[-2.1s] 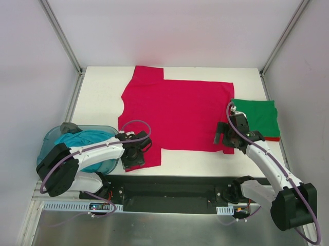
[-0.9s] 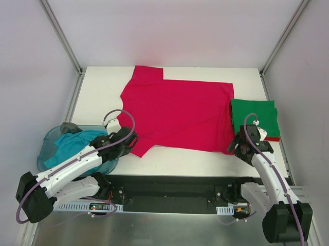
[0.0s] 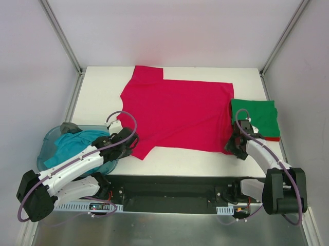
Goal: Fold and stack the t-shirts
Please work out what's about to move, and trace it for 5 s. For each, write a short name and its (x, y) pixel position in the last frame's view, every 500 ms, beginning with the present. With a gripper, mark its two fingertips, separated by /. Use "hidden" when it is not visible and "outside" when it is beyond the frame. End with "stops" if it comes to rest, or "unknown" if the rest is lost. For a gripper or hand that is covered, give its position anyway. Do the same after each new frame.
magenta t-shirt: (174, 113) (174, 114) (173, 116) (174, 117) (174, 114) (174, 110) (173, 106) (172, 106) (172, 106) (172, 106) (169, 106)
robot's left gripper: (125, 151)/(125, 151) (125, 152)/(125, 152) (124, 156)/(125, 156) (125, 160)/(126, 160) (128, 135)/(128, 135) (129, 118)/(129, 118) (133, 106)/(134, 106) (132, 102)/(132, 102) (126, 103)/(138, 101) (124, 105)/(140, 101) (120, 122)/(135, 116)
robot's right gripper: (228, 151)/(238, 156) (231, 150)/(234, 152) (234, 153)/(234, 153) (234, 157)/(234, 157) (232, 145)/(232, 145) (233, 134)/(233, 134) (233, 125)/(233, 125) (233, 121)/(233, 121) (231, 119)/(233, 120) (221, 114)/(238, 119) (202, 124)/(219, 126)

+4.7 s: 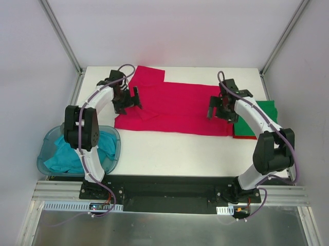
magenta t-shirt: (172, 106) (166, 107) (163, 107) stops
robot's left gripper: (127, 113)/(142, 108) (115, 124)/(129, 117) (107, 125)/(122, 117) (107, 125)/(122, 117) (107, 125)/(122, 117) (107, 125)/(122, 117) (107, 125)/(121, 117) (105, 126)/(120, 118) (105, 127)/(120, 119) (105, 127)/(120, 119) (110, 112)/(124, 103)
robot's right gripper: (210, 119)/(228, 122) (197, 124)/(213, 126) (195, 124)/(210, 126) (211, 136)/(224, 138) (215, 136)/(223, 136) (217, 136)/(221, 136) (226, 136)/(226, 136) (226, 138)/(234, 138) (198, 126)/(213, 127) (203, 129)/(217, 132) (205, 127)/(220, 129)

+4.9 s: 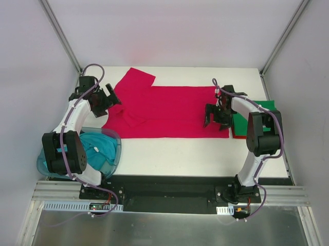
robot's left gripper: (108, 112)/(122, 103) (132, 118)/(147, 112) (134, 125)/(144, 121) (139, 126)/(140, 126) (143, 115)/(143, 115) (149, 109)/(151, 109) (145, 99)/(159, 98) (137, 115)/(152, 111) (129, 122)/(143, 115) (124, 124)/(138, 117) (117, 126)/(132, 118)
robot's right gripper: (205, 127)/(220, 129) (212, 126)/(227, 129) (213, 126)/(228, 129) (213, 126)/(228, 130) (213, 126)/(228, 130) (213, 126)/(228, 130) (213, 125)/(227, 129) (204, 126)/(219, 128) (198, 133)/(214, 134) (195, 134)/(210, 135) (188, 138)/(204, 138)

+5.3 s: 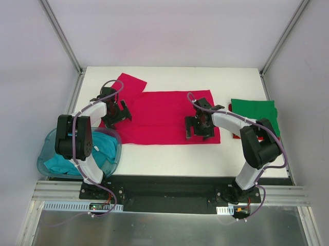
robot's left gripper: (115, 128)/(130, 120) (117, 111)/(131, 104) (118, 69)/(132, 64) (113, 70)/(128, 71) (114, 81)/(126, 79) (114, 83)/(123, 78) (120, 82)/(120, 82) (123, 85)/(123, 85) (122, 83)/(122, 83) (120, 82)/(120, 82) (120, 81)/(120, 81)
robot's right gripper: (187, 139)/(203, 139) (188, 122)/(204, 122) (197, 100)/(212, 102) (199, 109)/(214, 111) (201, 115)/(216, 116) (203, 115)/(218, 116) (203, 114)/(218, 116) (205, 106)/(220, 107) (201, 89)/(216, 92) (201, 85)/(213, 89) (204, 88)/(208, 90)

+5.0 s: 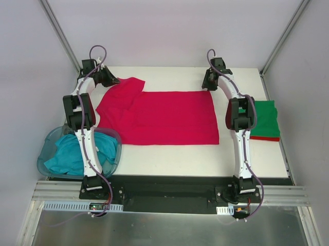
magenta t-shirt: (156, 115) (156, 115) (156, 114) (158, 111) (159, 110) (160, 113) (161, 117) (161, 119) stops
robot's left gripper: (120, 81)/(120, 81) (120, 82)/(120, 82) (120, 82)/(121, 82) (120, 77)/(120, 77) (123, 84)/(123, 84) (123, 92)/(123, 92) (118, 103)/(119, 103) (108, 106)/(108, 105) (106, 107)/(106, 107) (106, 117)/(110, 110) (113, 106)/(122, 99)
robot's right gripper: (204, 88)/(208, 90) (205, 90)/(211, 91) (208, 93)/(208, 93) (211, 86)/(211, 86) (208, 91)/(208, 91) (207, 98)/(207, 98) (211, 101)/(211, 101) (216, 102)/(216, 102) (217, 104)/(217, 104) (213, 111)/(220, 111) (198, 110)/(213, 110)

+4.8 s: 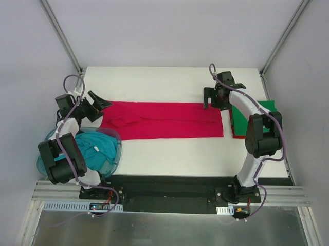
magenta t-shirt: (161, 120) (161, 120) (166, 112) (168, 108) stops
robot's left gripper: (104, 112)/(112, 102) (130, 109)/(140, 101) (138, 104)/(149, 98) (137, 89)/(151, 85) (125, 106)/(140, 104) (129, 108)/(132, 108) (131, 100)/(136, 100) (132, 107)/(135, 107) (130, 107)/(132, 108) (125, 103)/(125, 103) (121, 105)/(122, 105)
robot's right gripper: (204, 109)/(220, 109) (194, 118)/(209, 119) (200, 109)/(214, 111) (203, 99)/(218, 101) (204, 118)/(219, 118) (205, 118)/(220, 118) (205, 119)/(220, 119) (205, 119)/(220, 119) (205, 119)/(220, 118) (203, 119)/(217, 119) (202, 119)/(216, 119)

